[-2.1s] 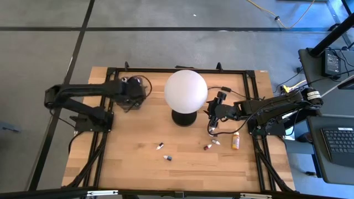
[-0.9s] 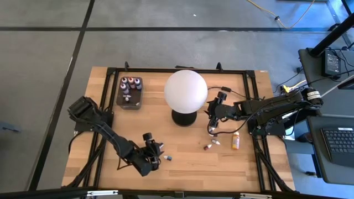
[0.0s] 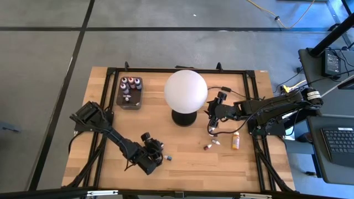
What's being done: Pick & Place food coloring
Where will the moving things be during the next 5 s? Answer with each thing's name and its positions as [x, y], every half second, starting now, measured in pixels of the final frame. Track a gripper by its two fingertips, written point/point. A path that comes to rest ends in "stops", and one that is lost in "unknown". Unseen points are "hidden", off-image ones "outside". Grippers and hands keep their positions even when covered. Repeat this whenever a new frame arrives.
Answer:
small dark food coloring bottle: [160, 146] [160, 146] hidden hidden hidden hidden hidden hidden hidden [132, 103] [132, 103]
robot's left gripper: [160, 143]/[163, 149] [160, 144]/[163, 149] [159, 144]/[160, 147] [137, 113]/[139, 115] [124, 99]/[126, 100] [126, 99]/[129, 100] [129, 101]/[131, 103] [129, 102]/[131, 105] [124, 96]/[128, 101] [140, 98]/[143, 102] [161, 132]/[162, 138]

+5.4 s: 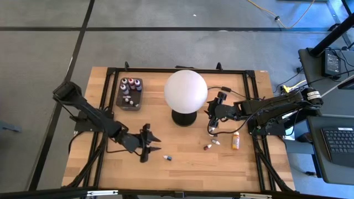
small blue food coloring bottle: [168, 158] [168, 158] [168, 158] [169, 157] [171, 156] [173, 155] stops
robot's left gripper: [161, 142]/[161, 148] [167, 153]/[165, 159] [167, 154]/[166, 160] [167, 154]/[166, 158] [167, 155]/[167, 157] [168, 154]/[167, 156] [168, 152]/[168, 154] [169, 146]/[169, 149] [169, 146]/[169, 151] [168, 157]/[167, 164] [170, 158]/[169, 165]
robot's right gripper: [204, 111]/[207, 103] [204, 111]/[207, 103] [204, 111]/[207, 103] [204, 111]/[207, 103] [204, 111]/[207, 103] [195, 131]/[194, 123] [187, 148]/[185, 140] [184, 155]/[180, 147] [180, 157]/[176, 149] [183, 161]/[179, 153] [183, 164]/[178, 156]

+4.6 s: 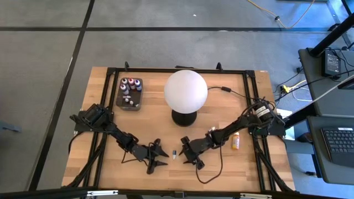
robot's left gripper: [169, 157]/[168, 164] [170, 158]/[169, 165] [169, 157]/[168, 164] [171, 149]/[170, 157] [171, 149]/[170, 157] [173, 147]/[172, 153] stops
robot's right gripper: [183, 162]/[179, 155] [181, 165]/[177, 157] [178, 166]/[173, 159] [183, 165]/[179, 158] [192, 160]/[188, 153] [194, 139]/[192, 130] [193, 127]/[193, 118] [193, 121]/[193, 112] stops

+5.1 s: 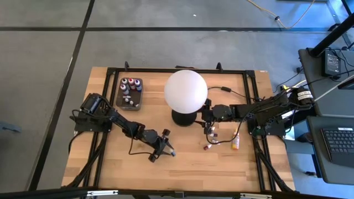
small blue food coloring bottle: [173, 153] [173, 153] [173, 153] [172, 153] [171, 150] [165, 142] hidden hidden hidden hidden hidden
robot's left gripper: [174, 149]/[171, 155] [175, 148]/[171, 155] [175, 151]/[172, 157] [175, 152]/[172, 156] [174, 153]/[173, 155] [162, 136]/[162, 139] [133, 99]/[135, 100] [126, 100]/[128, 102] [126, 102]/[129, 104] [125, 101]/[129, 103] [139, 94]/[143, 96]
robot's right gripper: [193, 121]/[193, 113] [193, 121]/[193, 113] [193, 121]/[193, 113] [194, 121]/[194, 113] [194, 122]/[194, 113] [194, 122]/[194, 113] [194, 122]/[194, 113] [194, 122]/[194, 113] [195, 122]/[195, 114] [195, 122]/[195, 114] [209, 122]/[212, 115]

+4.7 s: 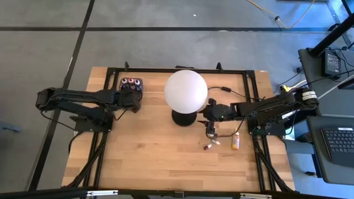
robot's left gripper: [128, 96]/[132, 99] [148, 97]/[151, 100] [159, 108]/[161, 111] [162, 109]/[163, 113] [162, 108]/[163, 113] [161, 108]/[163, 113] [161, 109]/[163, 113] [161, 112]/[162, 116] stops
robot's right gripper: [198, 121]/[198, 113] [220, 124]/[225, 118] [226, 135]/[231, 129] [219, 137]/[221, 130] [219, 137]/[223, 129] [224, 134]/[233, 129] [229, 131]/[240, 129] [232, 134]/[243, 132] [232, 135]/[242, 133] [232, 135]/[238, 134] [232, 135]/[237, 134]

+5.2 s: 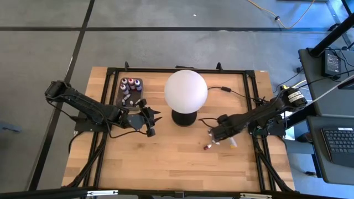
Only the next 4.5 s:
large orange food coloring bottle: [232, 140] hidden [180, 153] [168, 146] [156, 139] [144, 132] stops
robot's left gripper: [161, 113]/[162, 117] [161, 113]/[162, 117] [157, 131]/[156, 135] [140, 159]/[138, 164] [139, 157]/[137, 163] [140, 155]/[138, 161] [140, 155]/[138, 160] [141, 151]/[140, 157] [141, 151]/[140, 157] [144, 146]/[144, 151]
robot's right gripper: [226, 135]/[229, 133] [206, 135]/[209, 131] [177, 155]/[177, 149] [153, 149]/[153, 144] [141, 138]/[141, 133] [141, 134]/[141, 129] [141, 136]/[141, 127] [149, 142]/[148, 132] [163, 155]/[161, 144] [197, 159]/[191, 148]

